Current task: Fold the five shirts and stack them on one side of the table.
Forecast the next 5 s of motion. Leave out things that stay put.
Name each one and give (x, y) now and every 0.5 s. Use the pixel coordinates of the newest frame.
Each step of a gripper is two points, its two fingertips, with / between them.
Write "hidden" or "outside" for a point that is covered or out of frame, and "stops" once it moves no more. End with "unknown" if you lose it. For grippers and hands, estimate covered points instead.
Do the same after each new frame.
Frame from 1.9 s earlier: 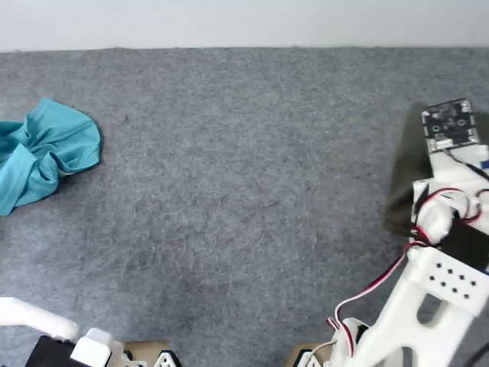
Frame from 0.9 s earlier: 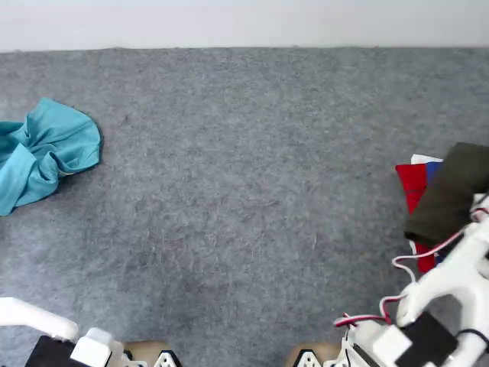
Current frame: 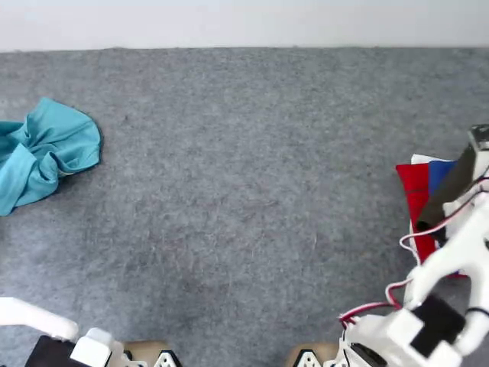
teal printed T-shirt: (42, 154) (42, 154) (42, 154) (42, 154) (41, 150) (40, 146) (98, 138) (219, 129) (226, 147) (176, 185) (134, 212)
left gripper: outside outside (38, 197)/(19, 200) (50, 174)/(29, 164) (44, 150)/(31, 144) (52, 121)/(47, 119) (133, 92)/(128, 89) (250, 78)/(244, 74) (225, 95)/(220, 91) (103, 181)/(98, 176) (28, 227)/(22, 222)
right gripper: (461, 231)/(479, 229) (425, 233)/(443, 231) (376, 236)/(392, 233) (366, 246)/(378, 245) (364, 248)/(375, 247) (364, 248)/(375, 247) (364, 248)/(375, 247) (364, 248)/(375, 247) (364, 248)/(375, 247) (364, 248)/(375, 247) (363, 253)/(374, 252)

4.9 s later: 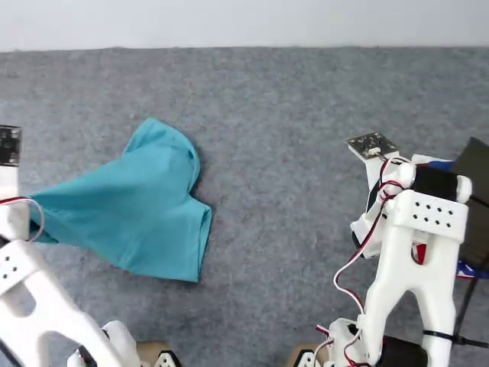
teal printed T-shirt: (135, 211) (128, 216) (126, 218) (126, 218) (119, 213) (113, 209) (138, 187) (143, 208) (139, 234) (130, 235) (126, 236)
left gripper: (32, 222)/(27, 219) (11, 243)/(2, 236) (154, 247)/(135, 239) (200, 278)/(182, 265) (186, 232)/(174, 223) (172, 187)/(166, 181) (159, 123)/(154, 118) (119, 156)/(114, 152) (74, 207)/(69, 202) (38, 226)/(33, 221) (18, 245)/(12, 241)
right gripper: (364, 248)/(375, 247) (359, 271)/(369, 270) (359, 271)/(369, 270) (359, 271)/(369, 270) (359, 271)/(369, 270) (359, 271)/(369, 270) (359, 271)/(369, 270) (330, 265)/(341, 260) (287, 258)/(299, 250) (226, 259)/(238, 246) (200, 241)/(208, 235)

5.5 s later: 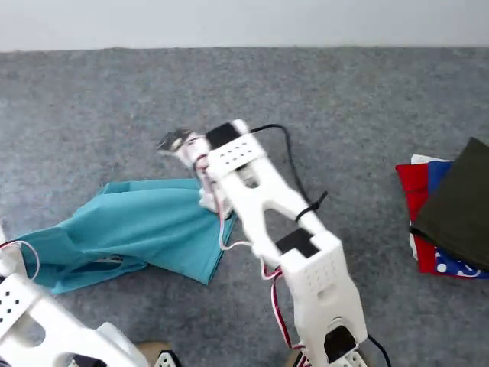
teal printed T-shirt: (128, 232) (128, 232) (128, 232) (125, 230) (119, 227) (127, 180) (172, 155) (204, 170) (217, 210) (220, 207) (219, 186)
left gripper: (14, 255)/(8, 251) (14, 255)/(8, 251) (14, 255)/(8, 251) (22, 242)/(16, 238) (32, 222)/(27, 217) (12, 124)/(7, 119) outside outside (73, 109)/(70, 120) (90, 88)/(89, 99) (108, 51)/(111, 62)
right gripper: (219, 216)/(230, 208) (197, 253)/(207, 246) (187, 282)/(195, 274) (196, 260)/(203, 254) (215, 217)/(220, 212) (279, 149)/(284, 144) (372, 120)/(385, 106) (401, 130)/(415, 115) (367, 166)/(376, 158) (347, 143)/(354, 138) (338, 120)/(345, 115)

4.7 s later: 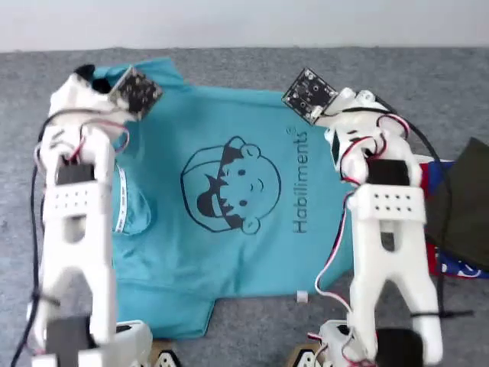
teal printed T-shirt: (220, 197) (219, 176) (216, 174) (213, 182) (211, 212) (208, 224) stops
left gripper: (93, 67)/(96, 79) (121, 36)/(125, 48) (110, 39)/(114, 51) (107, 47)/(111, 58) (121, 153)/(118, 151) (132, 227)/(128, 221) (132, 249)/(126, 242) (125, 268)/(110, 254) (76, 265)/(60, 256) outside outside
right gripper: (342, 124)/(348, 119) (335, 117)/(342, 112) (322, 106)/(328, 100) (315, 123)/(322, 117) (323, 177)/(330, 173) (323, 213)/(330, 209) (322, 224)/(331, 221) (329, 233)/(343, 230) (280, 219)/(296, 213) (191, 237)/(206, 226) (162, 254)/(176, 241)

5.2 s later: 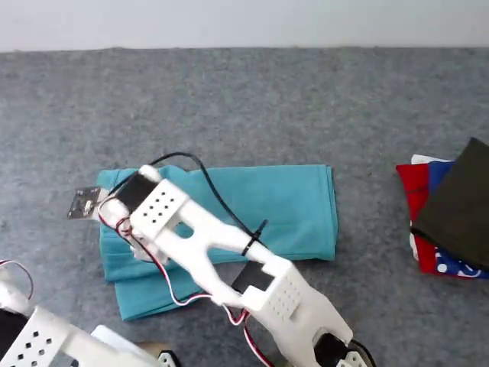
right gripper: (151, 261)/(164, 247) (149, 258)/(155, 252) (180, 218)/(186, 213) (186, 220)/(196, 213) (251, 199)/(265, 194) (296, 184)/(309, 182) (246, 220)/(259, 213) (157, 286)/(169, 274) (157, 294)/(166, 284) (157, 301)/(163, 295) (168, 274)/(174, 268)

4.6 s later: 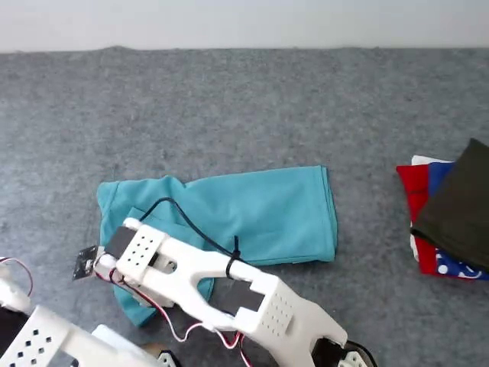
teal printed T-shirt: (210, 232) (214, 225) (218, 218) (219, 216) (219, 216) (219, 217) (219, 217) (228, 218) (240, 219) (224, 220) (218, 221)
right gripper: (157, 303)/(163, 297) (171, 266)/(177, 261) (184, 230)/(191, 224) (219, 216)/(229, 210) (259, 207)/(273, 201) (282, 210)/(296, 205) (294, 220)/(304, 217) (315, 228)/(322, 227) (310, 216)/(317, 213) (253, 203)/(260, 198) (235, 206)/(244, 199)

